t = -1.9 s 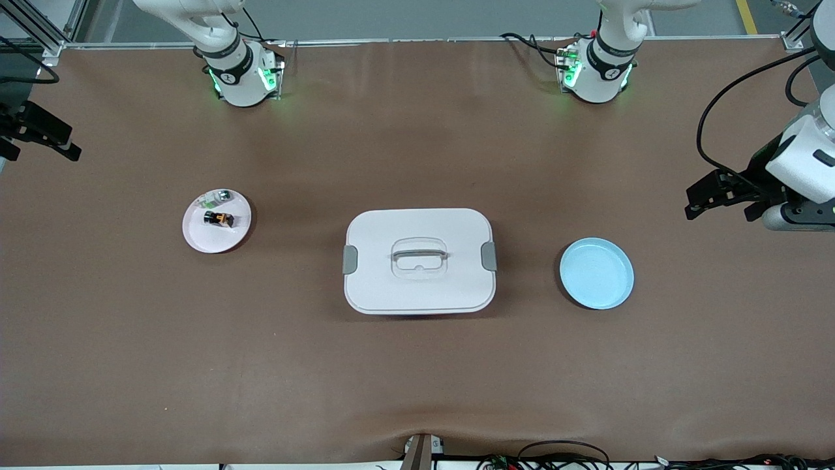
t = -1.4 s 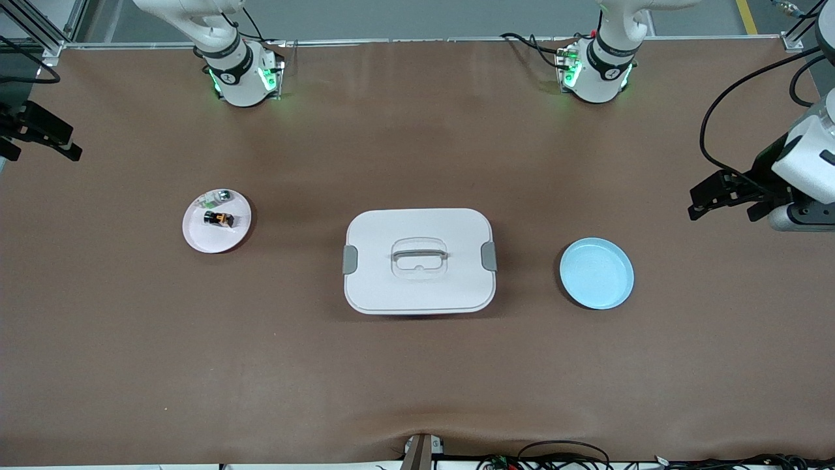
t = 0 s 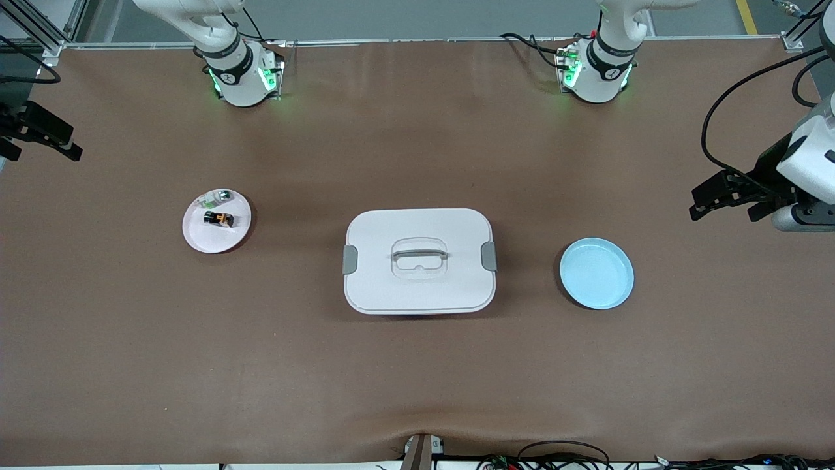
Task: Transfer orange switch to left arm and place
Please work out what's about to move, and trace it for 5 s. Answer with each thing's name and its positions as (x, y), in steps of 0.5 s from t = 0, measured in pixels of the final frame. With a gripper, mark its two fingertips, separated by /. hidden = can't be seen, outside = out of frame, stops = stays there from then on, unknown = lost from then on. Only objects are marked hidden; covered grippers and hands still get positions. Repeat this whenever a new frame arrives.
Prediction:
robot's left gripper: (694, 216)/(747, 217) (691, 215)/(745, 217) (687, 215)/(740, 217) (686, 216)/(740, 217) (685, 215)/(739, 217) (685, 215)/(739, 217) (684, 215)/(737, 217) (683, 215)/(737, 217) (681, 217)/(734, 219) stops
robot's right gripper: (21, 156)/(78, 156) (21, 156)/(78, 156) (21, 156)/(78, 156) (21, 156)/(78, 156) (21, 156)/(78, 156) (21, 156)/(78, 156) (21, 156)/(78, 156) (28, 155)/(84, 158) (35, 154)/(89, 158) (57, 169)/(107, 174) (117, 198)/(162, 201)

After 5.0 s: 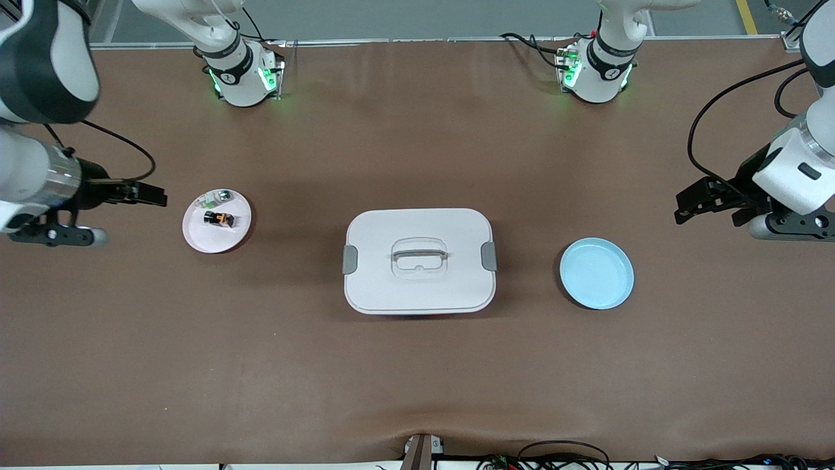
robot's left gripper: (678, 219)/(731, 222) (678, 219)/(731, 222) (678, 219)/(731, 222) (678, 220)/(730, 222) (677, 221)/(729, 223) (676, 222)/(728, 224) (675, 222)/(727, 224) (672, 222)/(725, 224) (672, 222)/(724, 224) (657, 221)/(707, 225) (614, 219)/(655, 226)
robot's right gripper: (118, 199)/(164, 201) (161, 209)/(202, 210) (185, 206)/(222, 206) (183, 211)/(219, 211) (192, 216)/(225, 218) (198, 216)/(231, 218) (201, 217)/(234, 219) (202, 217)/(232, 220) (202, 218)/(226, 220) (202, 210)/(226, 216) (212, 199)/(235, 209)

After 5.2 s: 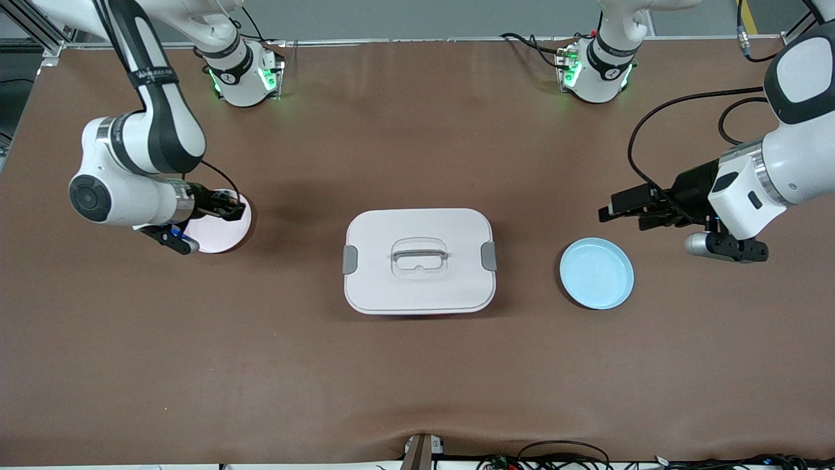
orange and black switch: (235, 209) (294, 201) (347, 206) (387, 215) (406, 228) (420, 235) (427, 237) (433, 239) (440, 241) stops
robot's left gripper: (601, 217)/(638, 225) (558, 209)/(585, 217) (510, 208)/(535, 217) (465, 205)/(491, 215) (434, 212)/(461, 220) (421, 212)/(449, 219) (422, 224)/(449, 229) (421, 225)/(448, 230) (423, 228)/(450, 233) (426, 231)/(440, 233) (426, 231)/(439, 234)
robot's right gripper: (217, 195)/(240, 208) (276, 181)/(298, 199) (336, 178)/(354, 203) (379, 191)/(393, 219) (403, 204)/(411, 236) (419, 211)/(425, 244) (439, 201)/(443, 234) (446, 204)/(448, 238) (447, 215)/(449, 249) stops

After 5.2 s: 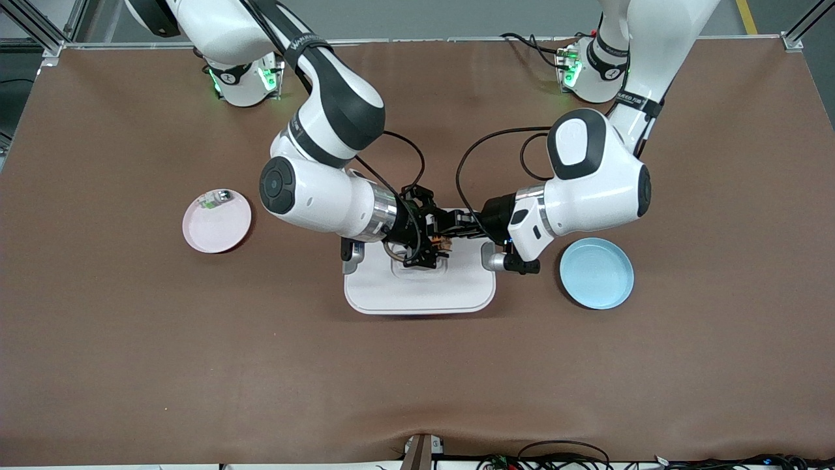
orange and black switch: (440, 242) (440, 242) (467, 236) (547, 231) (606, 233) (640, 237) (641, 246) (632, 259) (621, 265) (617, 270) (604, 272)
robot's left gripper: (426, 231)/(439, 233) (426, 232)/(439, 235) (454, 223)/(468, 229) (536, 215)/(553, 222) (605, 220)/(624, 224) (627, 224)/(646, 226) (626, 241)/(644, 237) (620, 258)/(633, 247) (615, 273)/(621, 258) (617, 281)/(618, 265) (600, 281)/(601, 266)
robot's right gripper: (444, 217)/(446, 254) (426, 222)/(427, 267) (370, 233)/(373, 282) (308, 229)/(327, 271) (214, 226)/(249, 251) (141, 226)/(184, 238) (111, 229)/(156, 237) (103, 230)/(149, 237) (89, 232)/(137, 235) (68, 225)/(117, 229) (47, 210)/(101, 215)

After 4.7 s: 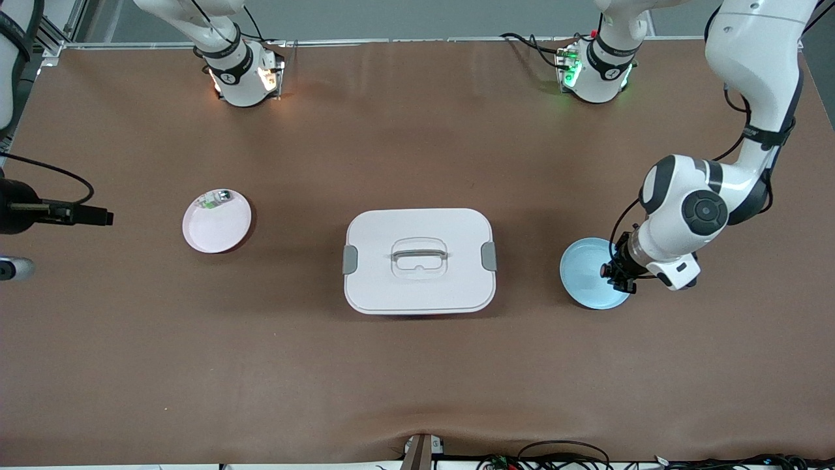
robot's left gripper: (612, 282)/(612, 266) (597, 280)/(598, 264) (596, 281)/(597, 261) (606, 299)/(612, 266) (616, 291)/(640, 263) (614, 279)/(651, 267) (621, 278)/(662, 278) (660, 276)/(706, 278) (688, 268)/(736, 268) (700, 253)/(752, 253) (706, 243)/(760, 241)
robot's right gripper: (59, 215)/(110, 219) (40, 207)/(95, 212) (20, 197)/(77, 204) (15, 189)/(73, 196) (13, 187)/(71, 194) (20, 176)/(77, 182) (28, 169)/(83, 174) (24, 166)/(78, 172) stops

